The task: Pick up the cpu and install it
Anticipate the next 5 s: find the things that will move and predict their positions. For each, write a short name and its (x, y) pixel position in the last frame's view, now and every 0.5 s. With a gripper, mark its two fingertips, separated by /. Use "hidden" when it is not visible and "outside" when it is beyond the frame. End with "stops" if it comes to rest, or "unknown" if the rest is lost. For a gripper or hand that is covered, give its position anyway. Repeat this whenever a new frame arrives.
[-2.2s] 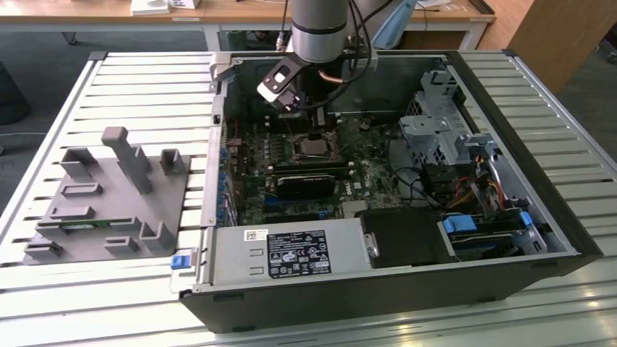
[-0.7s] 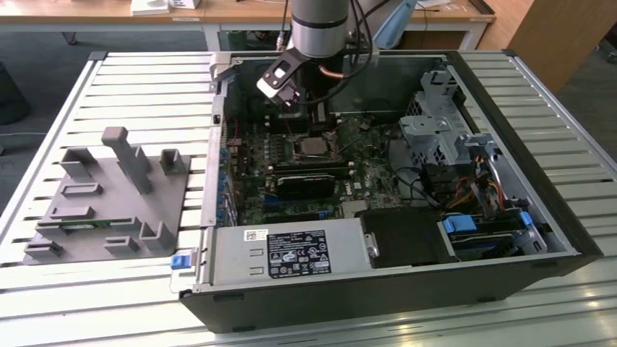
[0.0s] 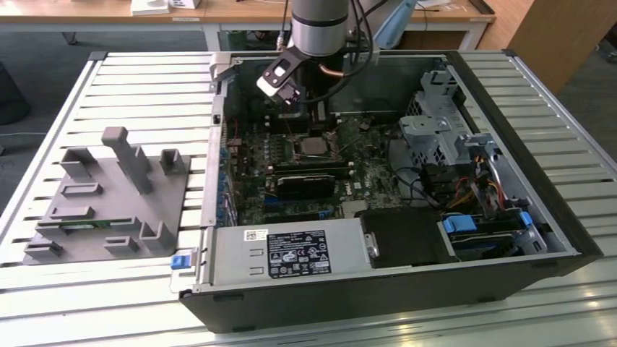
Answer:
gripper: (315, 140)/(315, 140) (315, 139)/(315, 139) (315, 138)/(315, 138) (315, 136)/(315, 136) (316, 132)/(316, 132) (316, 128)/(316, 128) stops

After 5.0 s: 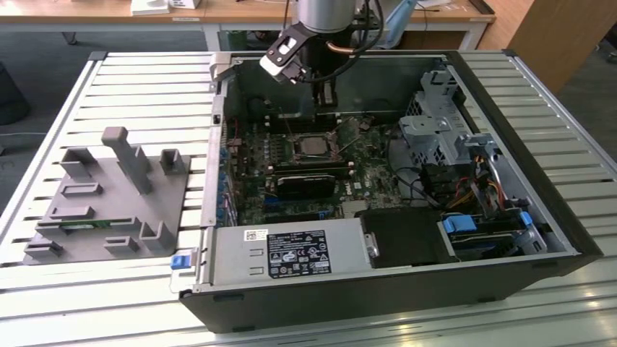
gripper: (320, 127)/(320, 127) (323, 127)/(323, 127) (325, 127)/(325, 127) (325, 127)/(325, 127) (325, 124)/(325, 124) (326, 124)/(326, 124) (328, 124)/(328, 124) (331, 124)/(331, 124) (333, 124)/(333, 124) (335, 124)/(335, 124) (341, 124)/(341, 124)

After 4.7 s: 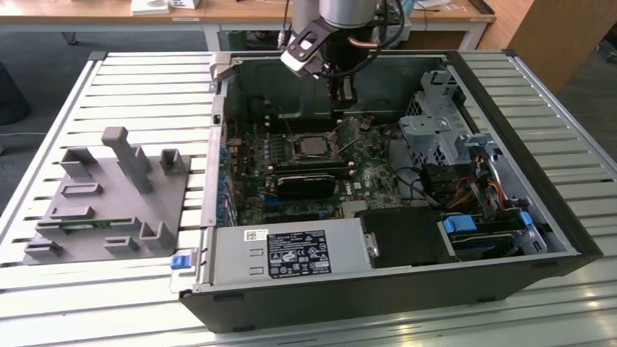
gripper: (337, 124)/(337, 124) (343, 124)/(343, 124) (344, 124)/(344, 124) (345, 124)/(345, 124) (347, 124)/(346, 124) (348, 124)/(348, 124) stops

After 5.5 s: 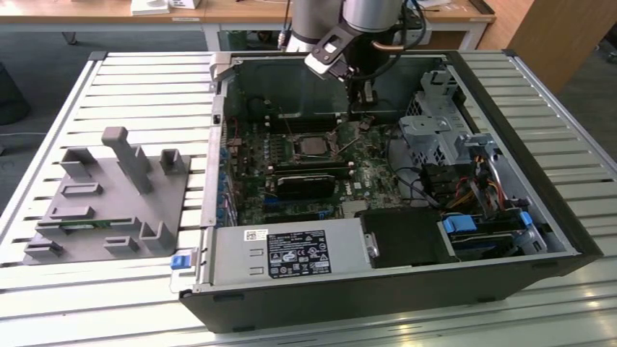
gripper: (353, 125)/(353, 125) (354, 125)/(354, 125) (355, 126)/(355, 125) (357, 126)/(357, 125) (358, 126)/(358, 126) (359, 126)/(359, 126) (360, 126)/(360, 126) (362, 126)/(362, 126) (363, 126)/(363, 126) (366, 126)/(366, 126) (368, 128)/(368, 128)

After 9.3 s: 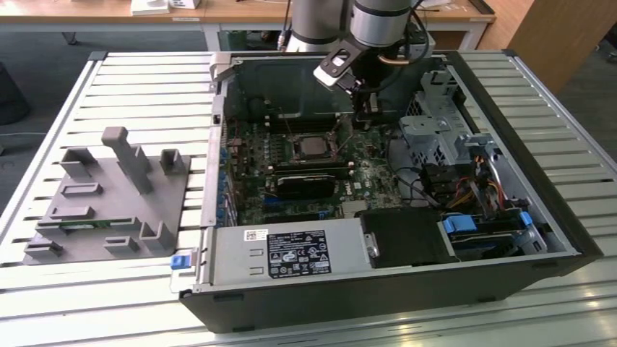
gripper: (356, 133)/(356, 132) (354, 133)/(354, 133) (353, 133)/(353, 133) (353, 133)/(352, 133) (352, 133)/(352, 133) (349, 133)/(349, 133) (347, 133)/(347, 133) (346, 133)/(346, 133) (343, 134)/(343, 133) (341, 134)/(341, 134) (338, 134)/(338, 134)

